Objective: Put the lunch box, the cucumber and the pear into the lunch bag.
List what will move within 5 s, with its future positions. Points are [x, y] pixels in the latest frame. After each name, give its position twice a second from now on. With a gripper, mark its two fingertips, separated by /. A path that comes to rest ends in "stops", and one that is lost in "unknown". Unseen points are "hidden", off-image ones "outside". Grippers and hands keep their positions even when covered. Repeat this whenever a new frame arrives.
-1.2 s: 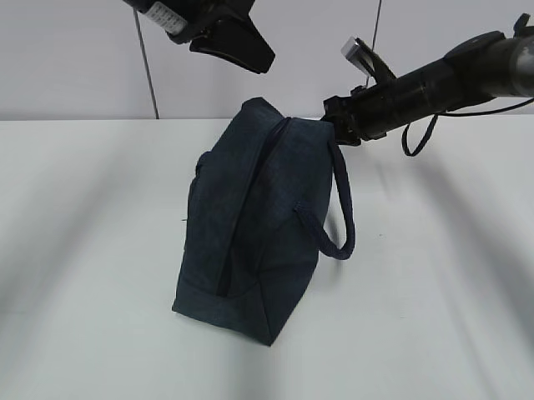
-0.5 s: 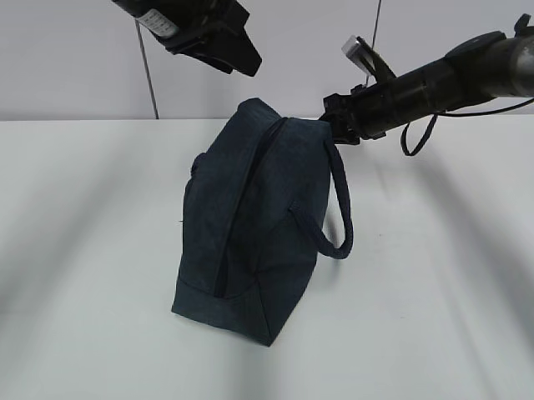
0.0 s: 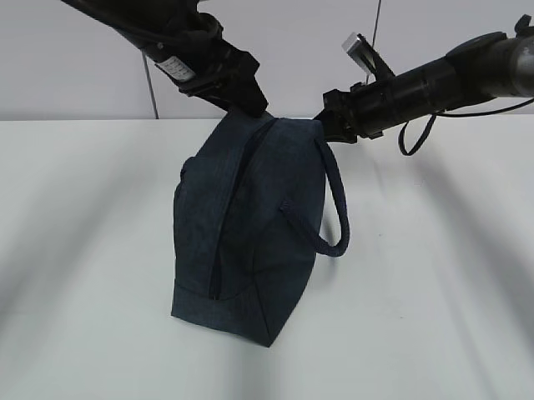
dark blue lunch bag: [250, 226] [247, 221] [244, 215] [244, 212] [245, 212] [244, 210] [238, 203] [236, 205] stops
robot's left gripper: [247, 111]/[264, 113] [256, 114]/[256, 115] [264, 107]/[265, 108] [268, 94]/[268, 94] [270, 92]/[270, 92] [271, 92]/[271, 92] [271, 87]/[271, 87] [264, 94]/[278, 96] [220, 81]/[247, 92] [124, 71]/[159, 85] [79, 69]/[120, 80]
robot's right gripper: [306, 137]/[306, 137] [306, 137]/[306, 137] [308, 138]/[308, 138] [310, 138]/[310, 138] [317, 146]/[317, 146] [317, 146]/[318, 147] [310, 138]/[332, 145] [328, 104]/[353, 104] [354, 116]/[383, 108] [400, 80]/[438, 72] outside

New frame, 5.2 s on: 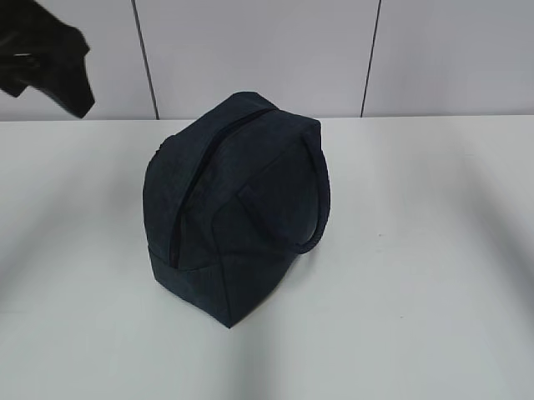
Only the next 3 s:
robot's left gripper: [40, 87]/[85, 99] outside outside stops

